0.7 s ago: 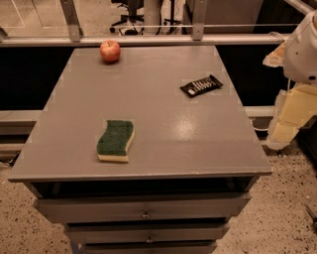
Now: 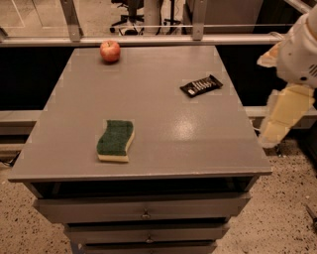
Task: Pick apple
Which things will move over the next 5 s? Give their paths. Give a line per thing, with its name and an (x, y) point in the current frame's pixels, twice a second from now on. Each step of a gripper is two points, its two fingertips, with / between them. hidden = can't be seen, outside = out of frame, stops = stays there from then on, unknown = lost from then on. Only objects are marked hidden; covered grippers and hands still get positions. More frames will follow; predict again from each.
robot gripper: (265, 144)/(259, 62) (227, 127)/(227, 51) (190, 110)/(194, 40) (160, 96)/(171, 33) (147, 88)/(167, 33) (136, 78)/(157, 34) (124, 69)/(147, 35) (114, 63)/(137, 37) (106, 63)/(127, 39) (100, 63)/(118, 41) (96, 61)/(108, 44)

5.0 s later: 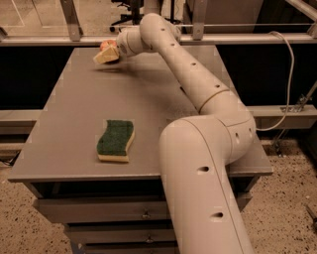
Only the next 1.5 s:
red apple: (110, 51) (112, 50) (113, 49) (109, 44)
robot gripper: (96, 61)/(108, 44) (100, 57)/(109, 43) (104, 54)/(110, 43) (98, 49)/(104, 38)

